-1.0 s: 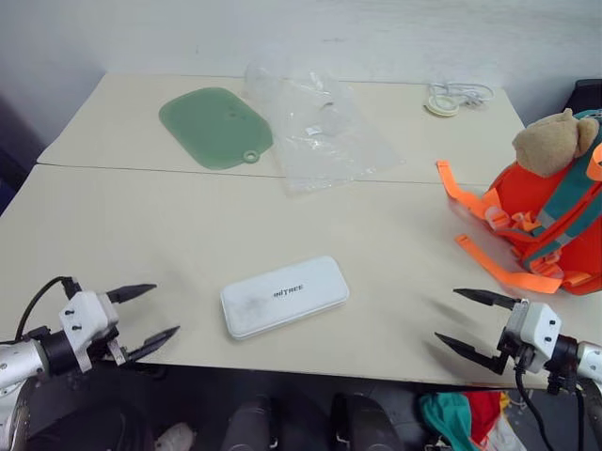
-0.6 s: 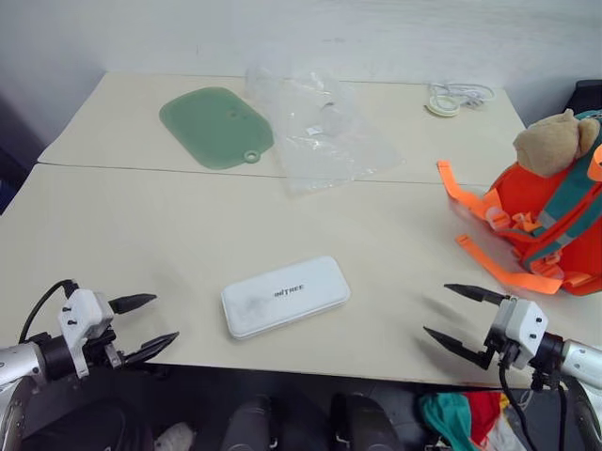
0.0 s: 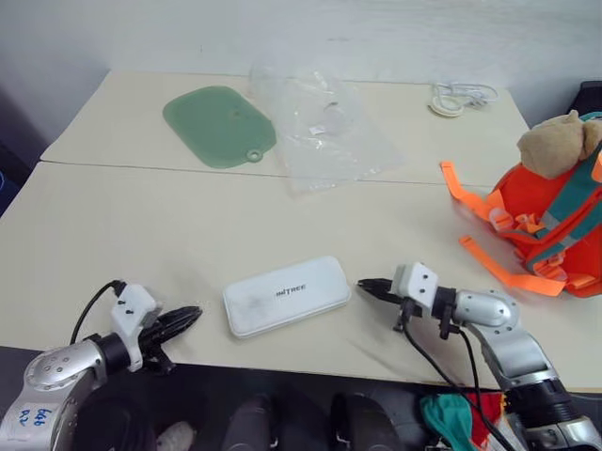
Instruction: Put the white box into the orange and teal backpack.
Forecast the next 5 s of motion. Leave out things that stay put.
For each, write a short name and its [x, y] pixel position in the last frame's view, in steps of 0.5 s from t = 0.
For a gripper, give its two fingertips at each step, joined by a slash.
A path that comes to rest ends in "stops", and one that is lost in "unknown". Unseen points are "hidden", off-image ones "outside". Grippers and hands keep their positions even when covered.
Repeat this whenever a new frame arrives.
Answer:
white box: [286, 297] [290, 293] [295, 287] [300, 286] [286, 281] [272, 277] [261, 280] [247, 256] [196, 211] [169, 226] [181, 184]
orange and teal backpack: [570, 210] [570, 210] [570, 210] [570, 210] [570, 210] [570, 210] [567, 204] [560, 189] [522, 172] [378, 195] [383, 205]
beige plush zipper charm: [551, 143] [551, 143] [551, 143] [551, 143] [551, 143] [551, 143] [545, 139] [528, 129] [468, 120] [323, 199] [326, 215]
left gripper: [199, 307]/[202, 311] [228, 289]/[228, 296] [229, 277]/[232, 282] [237, 284]/[235, 287] [243, 282]/[239, 286] [249, 281]/[243, 285] [246, 292]/[239, 280] [236, 269]/[228, 257] [191, 226]/[182, 217] [167, 239]/[160, 230] [176, 206]/[166, 197]
right gripper: [358, 281]/[357, 285] [354, 296]/[354, 301] [367, 303]/[366, 305] [369, 288]/[368, 291] [408, 281]/[398, 291] [446, 274]/[429, 291] [519, 251]/[483, 265] [514, 191]/[485, 197] [433, 157]/[423, 158] [361, 241]/[357, 250] [360, 261]/[356, 266]

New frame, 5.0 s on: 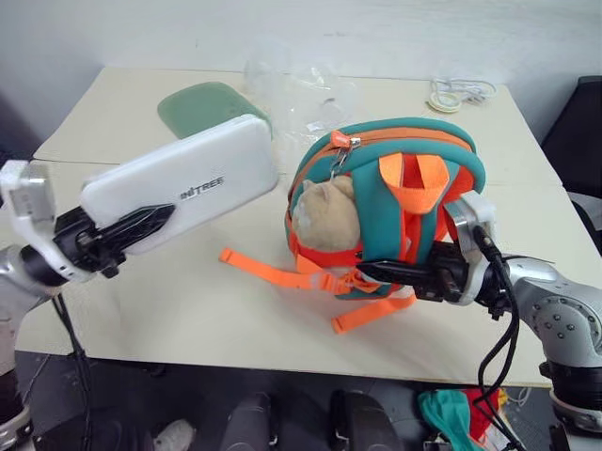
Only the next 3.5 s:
white box: [181, 184] [239, 203] [320, 188] hidden hidden hidden hidden hidden
orange and teal backpack: [383, 205] [387, 206] [395, 204] [387, 204] [394, 202] [390, 199] [372, 194] [388, 196]
beige plush zipper charm: [326, 215] [327, 222] [325, 215] [313, 215] [324, 209] [318, 201] [245, 198] [266, 247]
left gripper: [176, 206]/[166, 197] [227, 222]/[219, 209] [311, 201]/[307, 183] [333, 200]/[328, 173] [316, 236]/[310, 179] [305, 214]/[300, 193] [237, 205]/[233, 192] [261, 257]/[247, 234]
right gripper: [360, 261]/[356, 266] [362, 263]/[357, 267] [360, 267]/[355, 272] [353, 266]/[348, 270] [353, 259]/[348, 263] [350, 252]/[345, 256] [351, 246]/[346, 250] [367, 245]/[358, 254]

